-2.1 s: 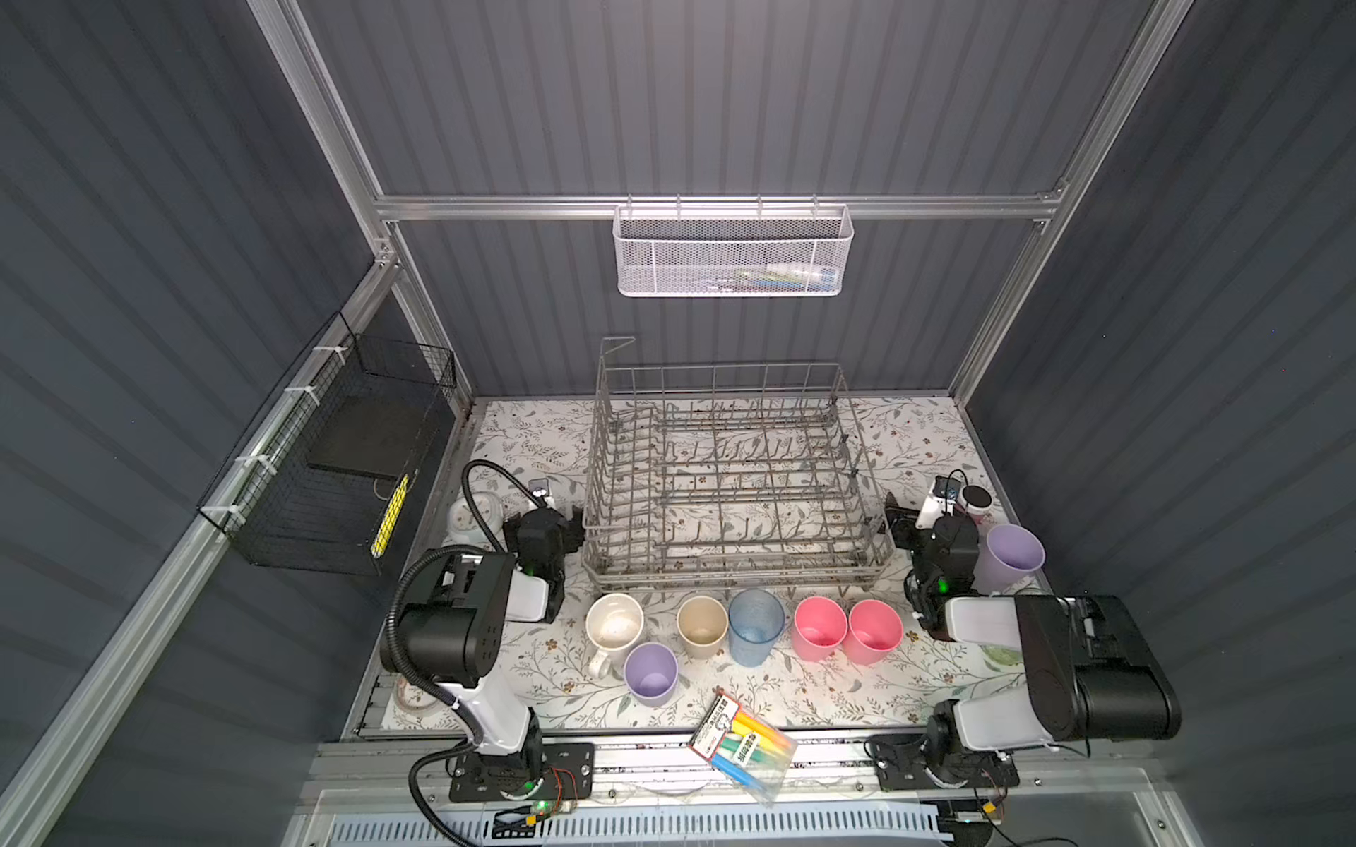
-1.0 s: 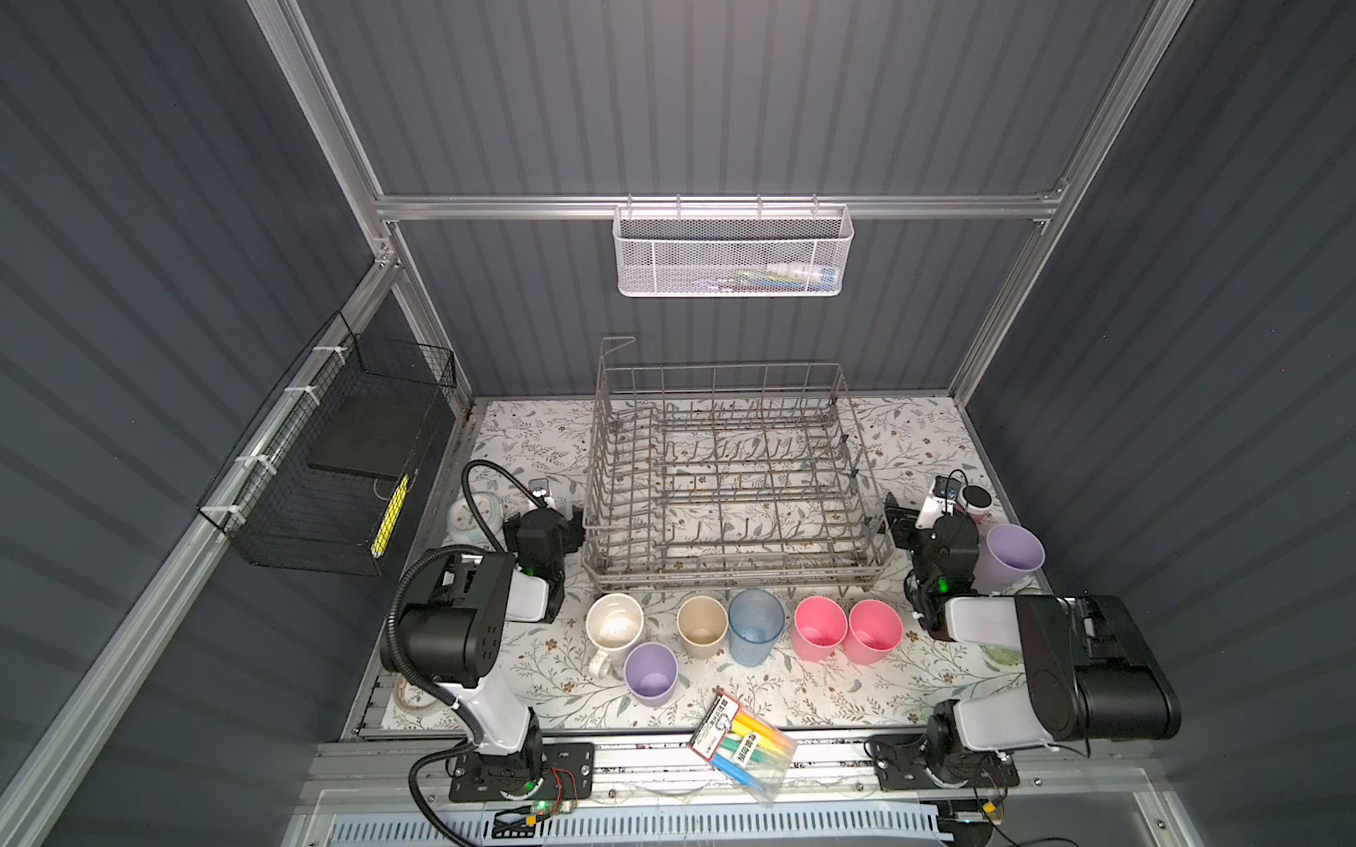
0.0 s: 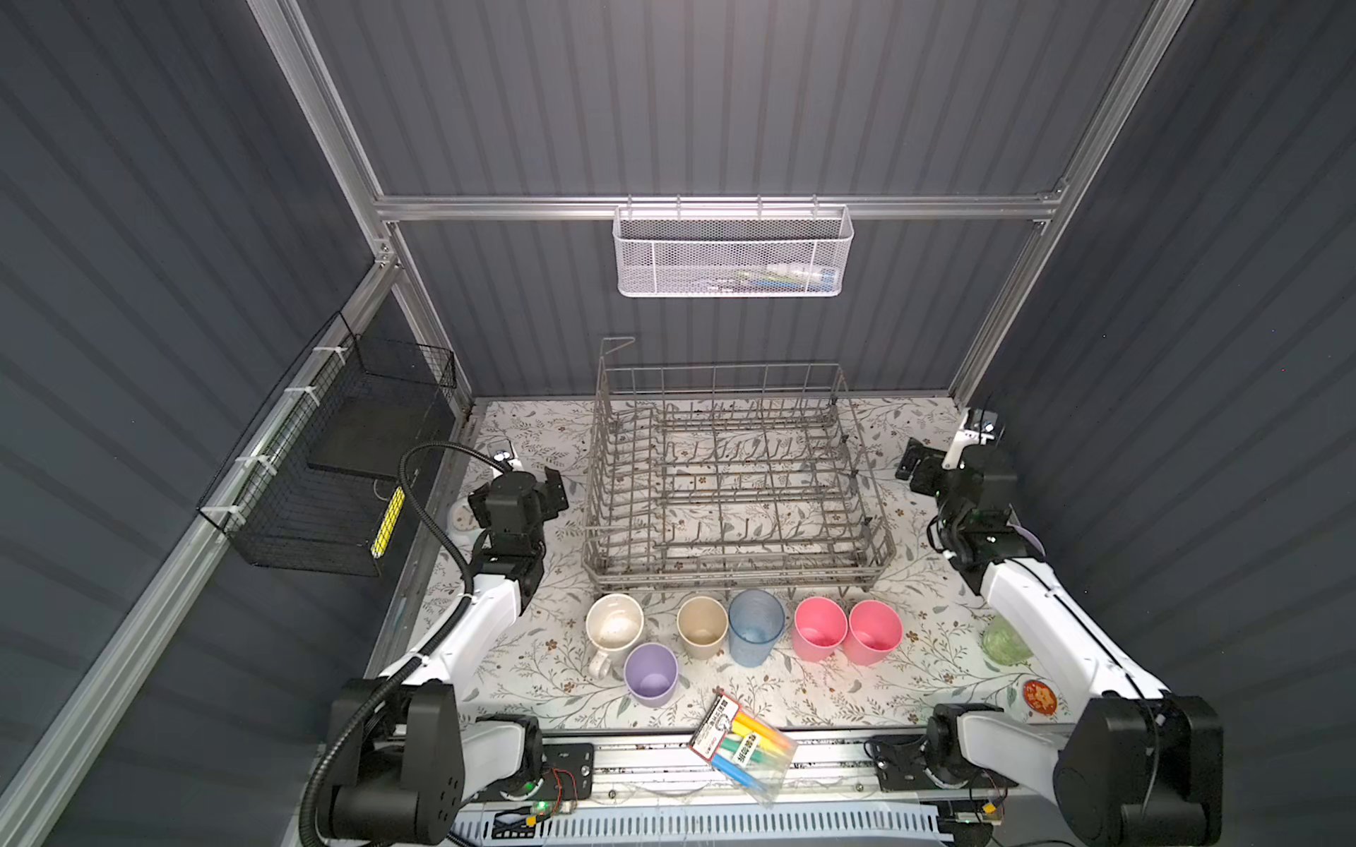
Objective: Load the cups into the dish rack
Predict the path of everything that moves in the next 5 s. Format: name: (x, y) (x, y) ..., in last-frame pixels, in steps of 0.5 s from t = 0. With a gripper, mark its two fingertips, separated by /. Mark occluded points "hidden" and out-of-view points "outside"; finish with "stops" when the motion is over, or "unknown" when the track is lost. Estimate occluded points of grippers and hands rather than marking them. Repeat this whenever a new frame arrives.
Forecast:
tall lavender cup: (1004, 559) (1004, 559) (1004, 559) (1004, 559) (1004, 559) (1004, 559) (1006, 554) hidden hidden (794, 438) (782, 440)
left gripper: (492, 479)/(555, 470) (509, 464)/(559, 458) (530, 457)/(573, 453) (534, 457)/(576, 451) (534, 457)/(576, 451) (534, 457)/(576, 451) (532, 454)/(573, 447) (553, 426)/(583, 417) (653, 419)/(667, 407) (743, 435)/(745, 421) (756, 448)/(751, 437)
right gripper: (909, 440)/(949, 449) (941, 423)/(975, 431) (959, 470)/(989, 478) (965, 507)/(994, 511) (970, 520)/(995, 524) (975, 534)/(996, 538) (976, 528)/(994, 533) (957, 456)/(974, 456) (880, 422)/(893, 419) (814, 428)/(822, 423) (806, 430)/(814, 425)

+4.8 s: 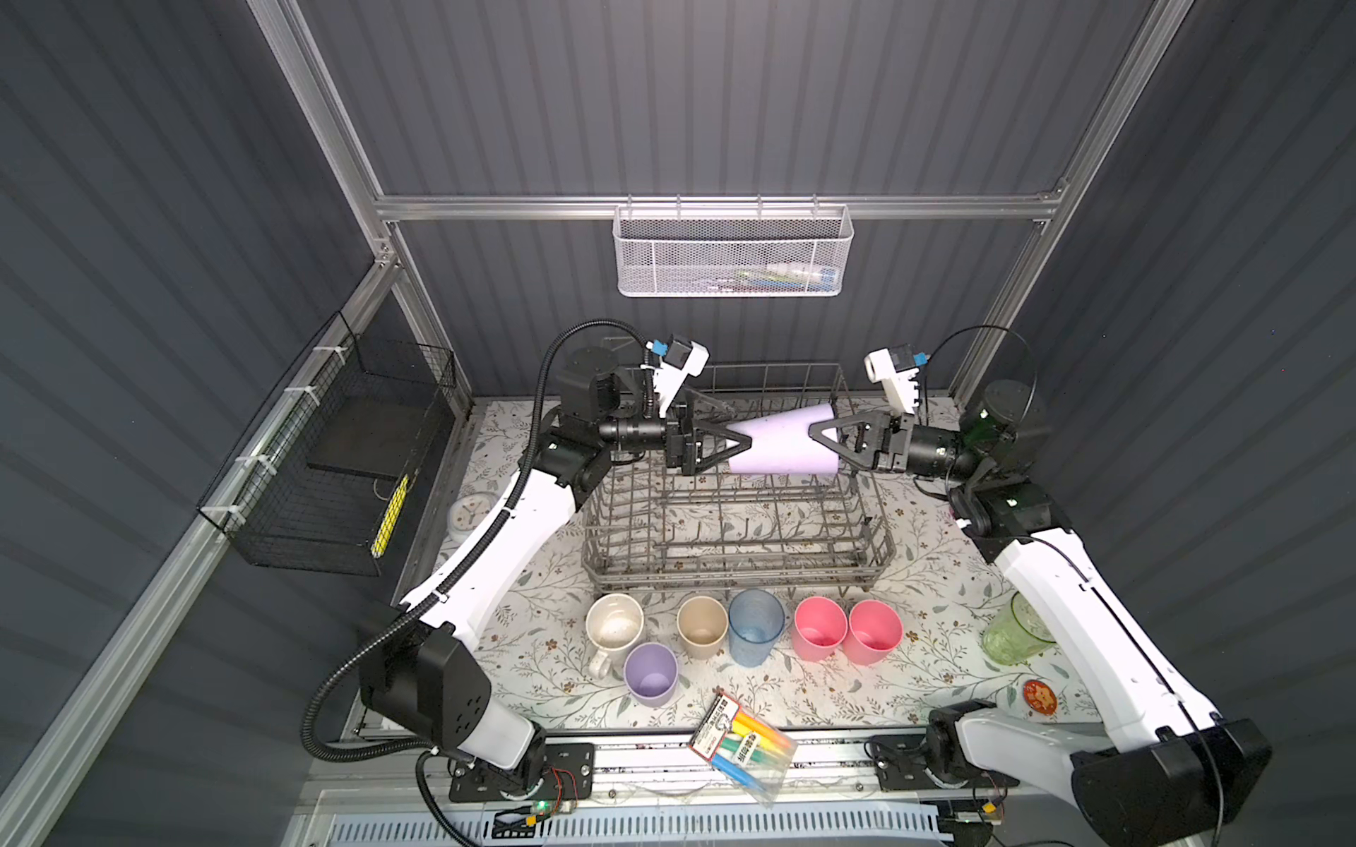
tall lavender cup: (784, 440) (780, 438) (779, 442) (778, 445) (777, 447) (761, 411) (736, 393) (712, 417) (708, 421) (710, 440) (710, 449)
left gripper: (752, 445)/(748, 434) (761, 453)/(754, 440) (761, 454)/(755, 440) (762, 455)/(756, 440) (760, 453)/(756, 438) (757, 416)/(751, 404) (741, 395)/(729, 384) (722, 419)/(697, 404) (720, 421)/(695, 409) (725, 438)/(695, 426) (731, 447)/(697, 432)
right gripper: (807, 432)/(816, 426) (805, 428)/(811, 423) (808, 430)/(814, 424) (812, 433)/(816, 425) (840, 433)/(851, 425) (861, 447)/(875, 440) (877, 461)/(894, 455) (877, 472)/(894, 466) (875, 476)/(892, 470) stops

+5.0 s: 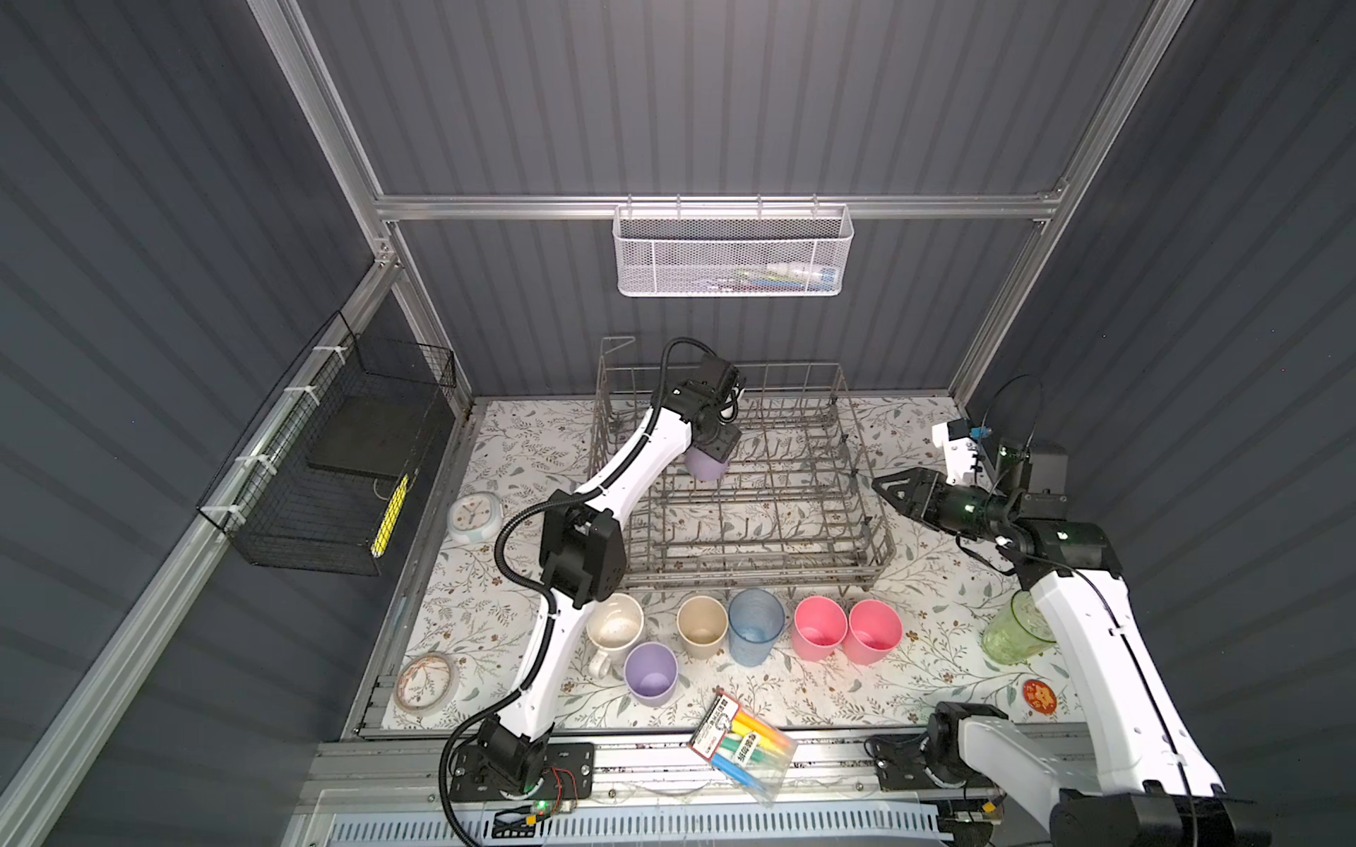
translucent green cup: (1023, 627) (1023, 627) (1023, 627) (1023, 627) (1023, 627) (1023, 627) (1023, 627) (1023, 627) (1025, 623) (1033, 604) (1021, 546)
right gripper: (871, 483)/(888, 476) (878, 484)/(896, 476) (890, 492)/(910, 483) (925, 526)/(947, 516) (960, 559)/(985, 549) (988, 587)/(1015, 577) (989, 589)/(1017, 584) (990, 590)/(1016, 592) (993, 594)/(1014, 596) (999, 577)/(1017, 578) (997, 534)/(1013, 529)

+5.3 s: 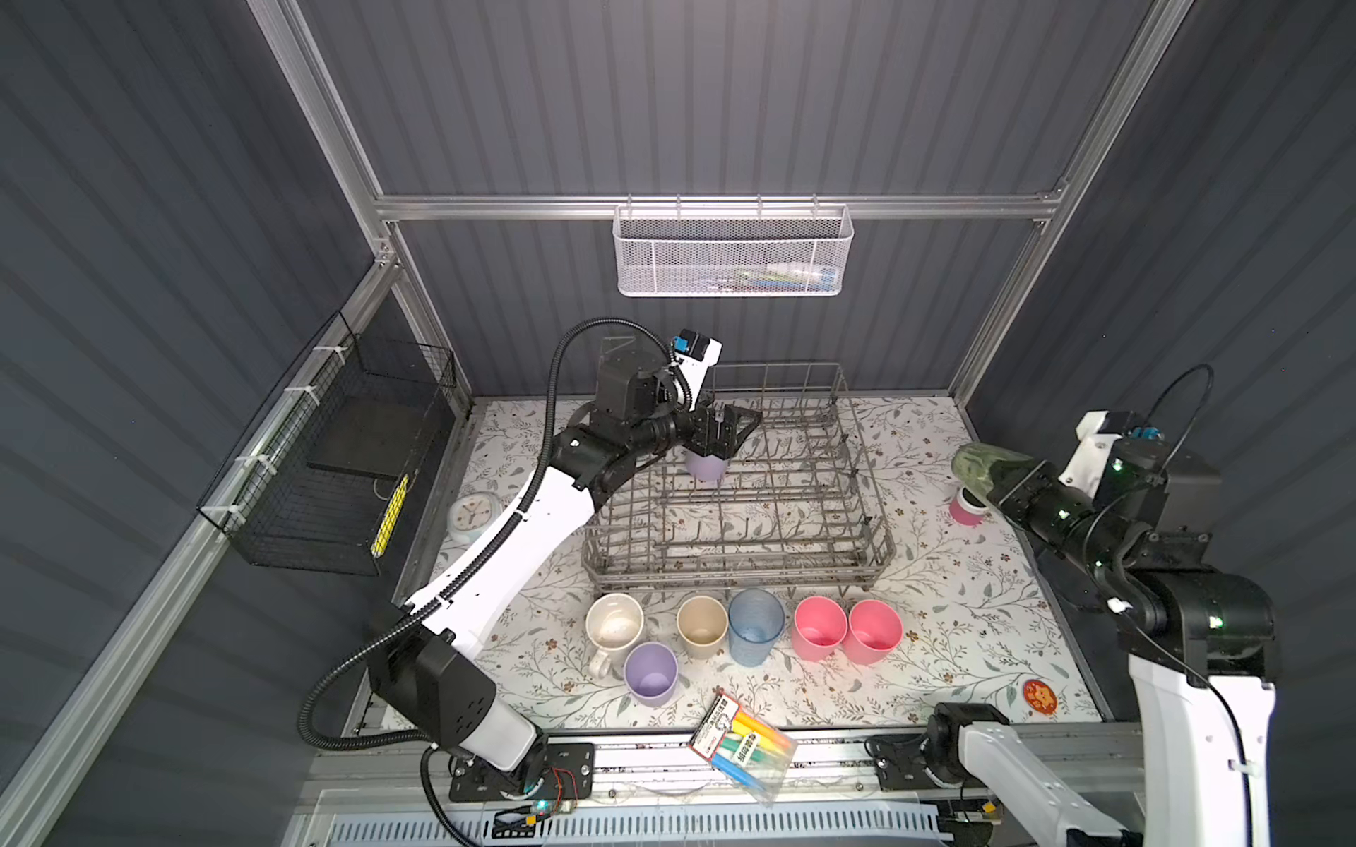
translucent green cup: (996, 476) (886, 445) (818, 434) (809, 433) (801, 433) (792, 432) (786, 430) (781, 426) (778, 413) (778, 396) (773, 409)
left gripper: (761, 419)/(742, 411) (775, 423)/(765, 413) (794, 438)/(786, 426) (790, 440)/(783, 426) (786, 441)/(779, 427) (782, 443)/(775, 428) (777, 441)/(771, 425) (773, 437)/(769, 420) (775, 422)/(769, 407) (780, 400)/(772, 386) (780, 413)/(764, 396)
right gripper: (989, 485)/(1004, 470) (890, 436)/(903, 432) (837, 430)/(847, 426) (828, 428)/(838, 423) (820, 426)/(829, 421) (811, 423)/(820, 419) (816, 424)/(825, 417) (838, 423)/(847, 412) (880, 420)/(893, 410) (895, 437)/(909, 431) (900, 451)/(915, 444)

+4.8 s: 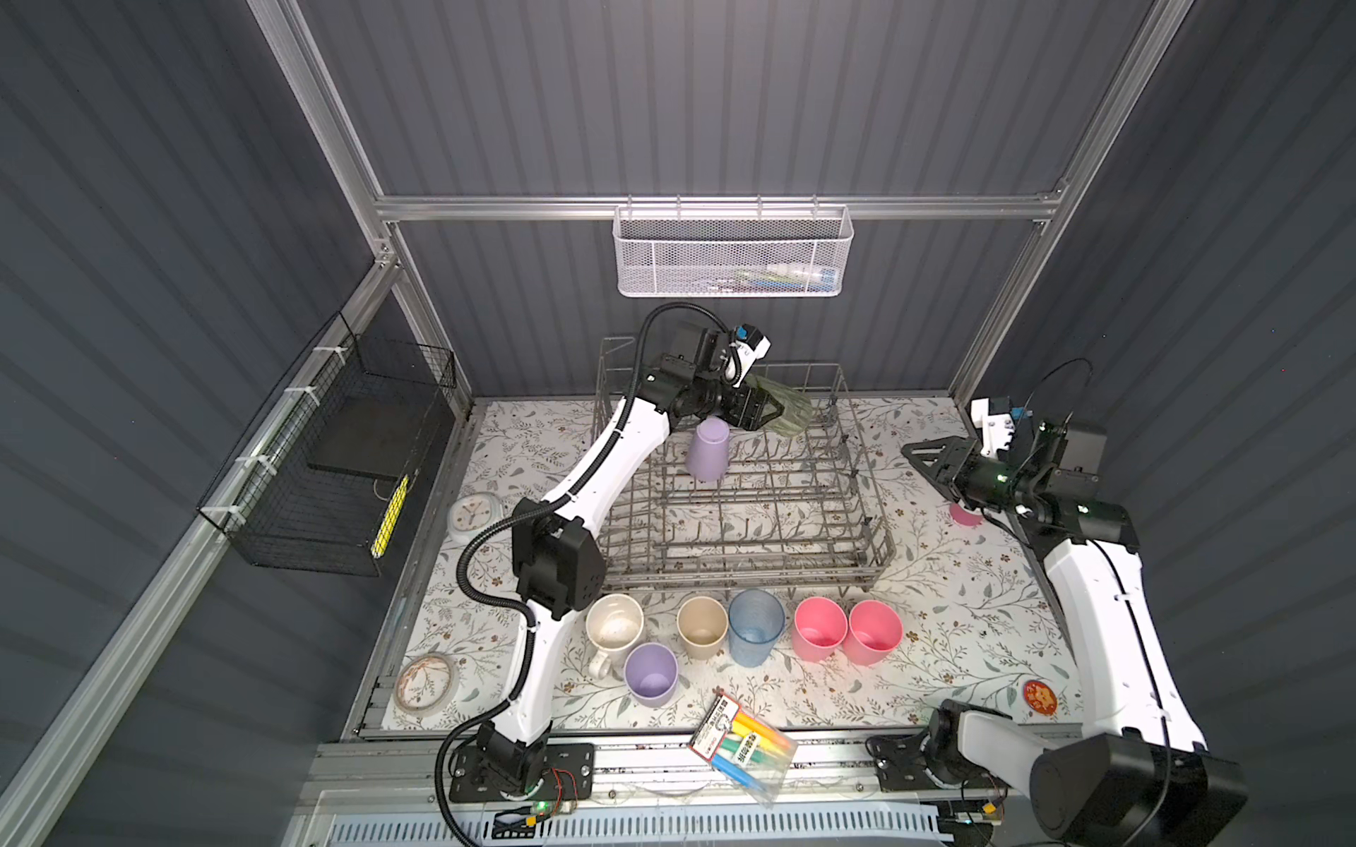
translucent green cup: (775, 404) (769, 417) (766, 424) (765, 429) (765, 433) (764, 437) (761, 443) stops
left gripper: (782, 409)/(769, 392) (777, 419)/(757, 402) (775, 426)/(752, 409) (774, 430)/(751, 414) (775, 432)/(750, 418) (778, 434)/(749, 421) (779, 439)/(748, 427) (780, 442)/(744, 428) (782, 402)/(748, 394) (767, 392)/(735, 385) (733, 411)/(708, 411)
right gripper: (901, 449)/(915, 443) (899, 453)/(915, 447) (897, 456)/(914, 450) (895, 458)/(912, 452) (893, 460)/(910, 453) (892, 462)/(909, 453) (892, 462)/(909, 453) (892, 462)/(909, 453) (894, 459)/(911, 453) (884, 470)/(903, 462) (858, 548)/(875, 536)

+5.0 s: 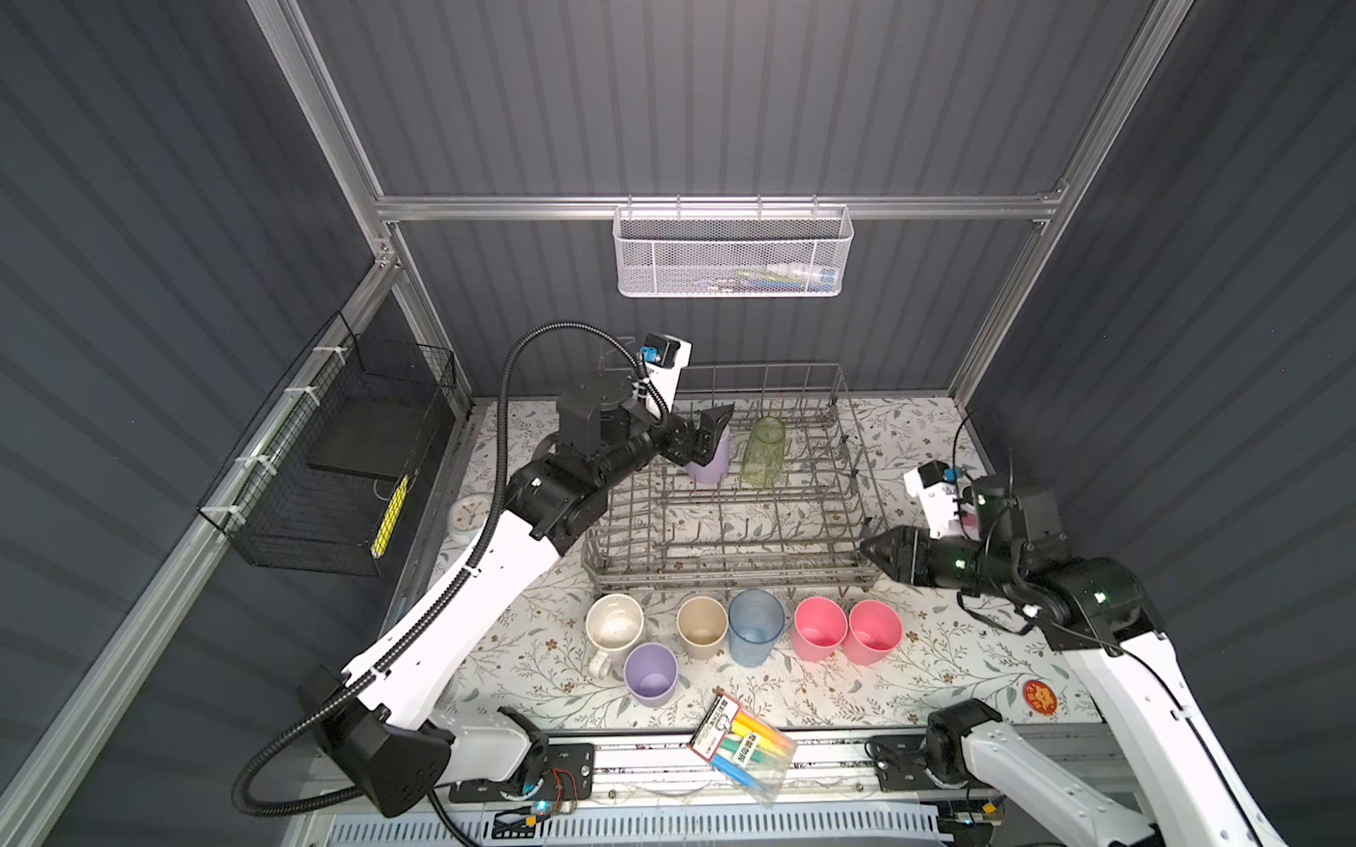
left gripper: (733, 411)/(708, 411) (736, 412)/(709, 412) (737, 421)/(710, 421) (739, 423)/(712, 423) (780, 505)/(762, 493) (820, 587)/(812, 563) (860, 669)/(862, 633) (864, 667)/(866, 633) (867, 665)/(869, 633) (871, 663)/(873, 633) (881, 652)/(881, 629)
right gripper: (858, 548)/(875, 536) (861, 618)/(870, 593) (857, 640)/(865, 612) (856, 637)/(864, 610) (910, 634)/(916, 600) (963, 630)/(968, 590) (1017, 627)/(1019, 580) (1018, 632)/(1021, 584) stops

